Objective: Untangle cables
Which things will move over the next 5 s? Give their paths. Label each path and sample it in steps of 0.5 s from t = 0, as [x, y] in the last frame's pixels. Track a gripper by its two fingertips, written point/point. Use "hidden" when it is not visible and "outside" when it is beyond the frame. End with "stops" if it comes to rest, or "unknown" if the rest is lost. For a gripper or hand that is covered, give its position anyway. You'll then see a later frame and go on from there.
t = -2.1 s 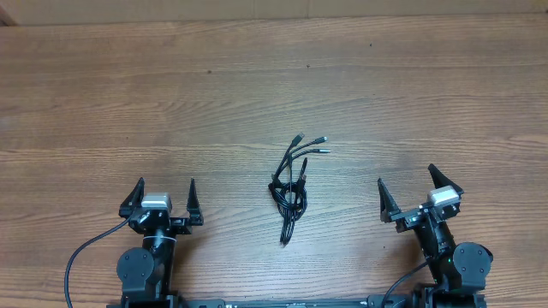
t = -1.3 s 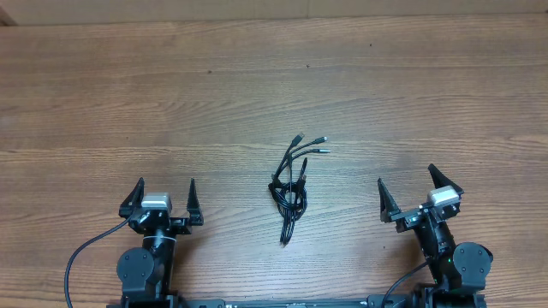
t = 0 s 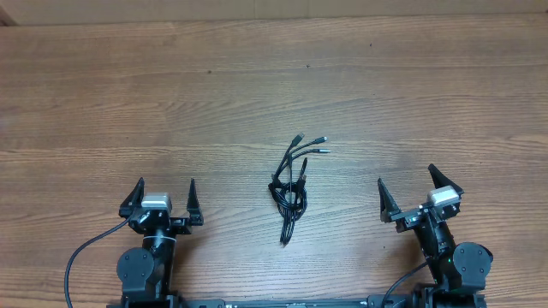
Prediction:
robot's left gripper: [145, 179]/[192, 180] [146, 179]/[192, 180] [146, 179]/[192, 180] [147, 181]/[193, 181] [151, 192]/[196, 193] [154, 193]/[199, 195] [180, 172]/[221, 181] [239, 171]/[273, 192] [248, 177]/[283, 194] [242, 186]/[280, 195] [230, 198]/[270, 193]

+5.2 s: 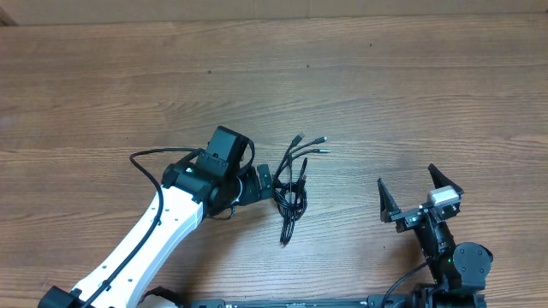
tangled black cable bundle: [292, 186] [292, 186] [294, 187] [293, 188] [290, 191] [286, 192] [281, 192] [275, 192] [275, 188] [283, 176] [295, 162]
robot's left gripper: [233, 199]/[272, 186] [240, 208]/[264, 185] [252, 203]/[276, 177] [268, 209]/[291, 192] [272, 197]/[273, 197] [282, 190]/[283, 190] [270, 183]/[270, 183] [260, 182]/[261, 182] [263, 177]/[263, 177] [270, 165]/[270, 165] [279, 151]/[279, 151]
robot's right gripper: [382, 180]/[428, 166] [382, 180]/[428, 166] [382, 180]/[428, 166] [382, 180]/[427, 166] [382, 180]/[427, 166] [382, 180]/[428, 166] [382, 180]/[428, 166] [384, 177]/[425, 165] [382, 181]/[413, 179] [363, 165]/[375, 162] [360, 165]/[366, 168]

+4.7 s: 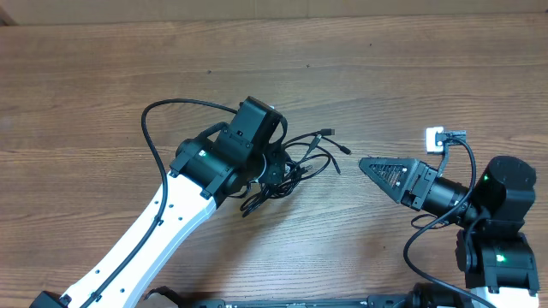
tangled black cable bundle: [288, 170] [301, 157] [309, 159] [310, 164] [309, 168] [309, 173] [310, 174] [307, 176] [305, 176] [314, 168] [314, 171]
robot's left gripper: [273, 162]/[273, 162] [281, 151]/[282, 151] [292, 155]/[292, 155] [291, 161]/[291, 161] [288, 164]/[289, 164] [295, 169]/[295, 169] [296, 169]/[296, 169] [291, 175]/[291, 175] [282, 181]/[282, 181] stops
robot's right gripper: [361, 164]/[367, 167] [351, 167]/[359, 173] [316, 169]/[335, 173] [309, 168]/[328, 163] [299, 176]/[317, 165] [306, 167]/[323, 158] [316, 163]/[319, 161] [317, 163]/[319, 162] [329, 154]/[331, 154] [361, 144]/[363, 145] [386, 145]/[388, 146]

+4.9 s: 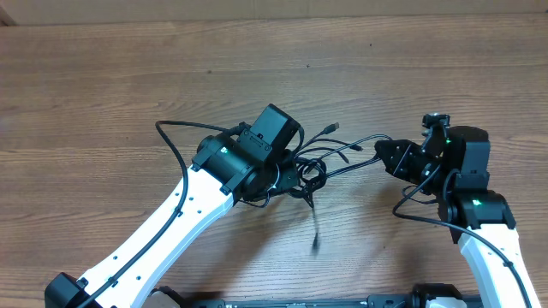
tangled black cable bundle: [318, 169] [299, 180] [295, 171] [298, 159] [300, 156] [303, 155] [305, 158] [299, 172] [291, 173] stops
robot's left gripper: [282, 183]/[282, 183] [270, 187]/[270, 187] [272, 175]/[273, 174] [277, 165]/[277, 165] [277, 165]/[277, 165] [281, 163]/[281, 163] [286, 167]/[286, 167] [274, 181]/[274, 181] [254, 185]/[254, 185] [250, 183]/[251, 183] [245, 182]/[246, 182]
robot's right gripper: [383, 145]/[385, 146] [415, 143]/[422, 147] [387, 147]/[406, 159] [343, 174]/[355, 178] [318, 194]/[334, 192] [311, 196]/[329, 192] [316, 198]/[319, 198] [323, 195]/[323, 195] [327, 193]/[327, 193] [347, 187]/[347, 187] [364, 184]/[364, 184]

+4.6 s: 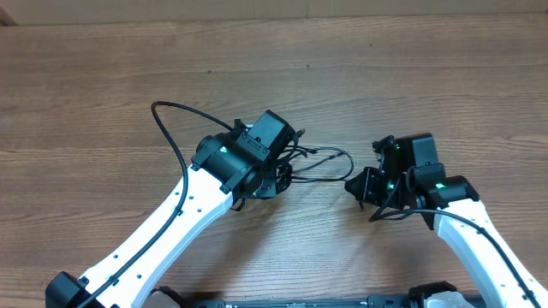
tangled black cable bundle: [289, 171] [288, 172] [287, 172] [289, 173] [300, 176] [307, 179] [313, 178] [316, 179] [320, 179] [317, 179] [305, 181]
robot's left gripper: [249, 183]/[249, 183] [245, 182]/[246, 182] [245, 178]/[245, 178] [277, 175]/[277, 175] [284, 178]/[284, 178] [286, 184]/[286, 184] [299, 183]/[299, 183] [300, 181]/[301, 181] [310, 180]/[310, 180] [310, 180]/[311, 180] [274, 177]/[274, 177]
robot's right gripper: [351, 187]/[351, 187] [365, 184]/[365, 184] [343, 184]/[362, 187] [321, 205]/[333, 192] [323, 203]/[335, 190] [323, 193]/[335, 178] [328, 196]/[335, 188] [330, 193]/[330, 193] [328, 195]/[334, 190] [331, 193]/[331, 193] [329, 194]/[329, 194]

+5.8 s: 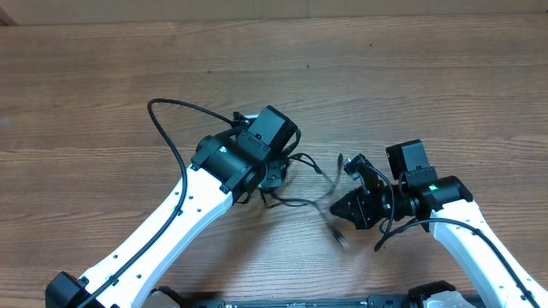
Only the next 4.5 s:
tangled black cable bundle: [283, 184] [275, 182] [286, 183] [298, 184] [305, 180] [300, 180] [278, 188] [256, 195] stops
robot's left gripper: [257, 171]/[257, 171] [251, 167]/[251, 167] [265, 168]/[265, 168] [285, 171]/[285, 172] [290, 170]/[290, 170] [278, 168]/[278, 167] [242, 173]/[243, 173] [221, 181]/[252, 160] [217, 186]/[247, 166] [227, 192]/[248, 181]
robot's right gripper: [333, 210]/[334, 210] [332, 210]/[338, 207] [323, 196]/[333, 190] [320, 190]/[330, 186] [318, 189]/[329, 185] stops

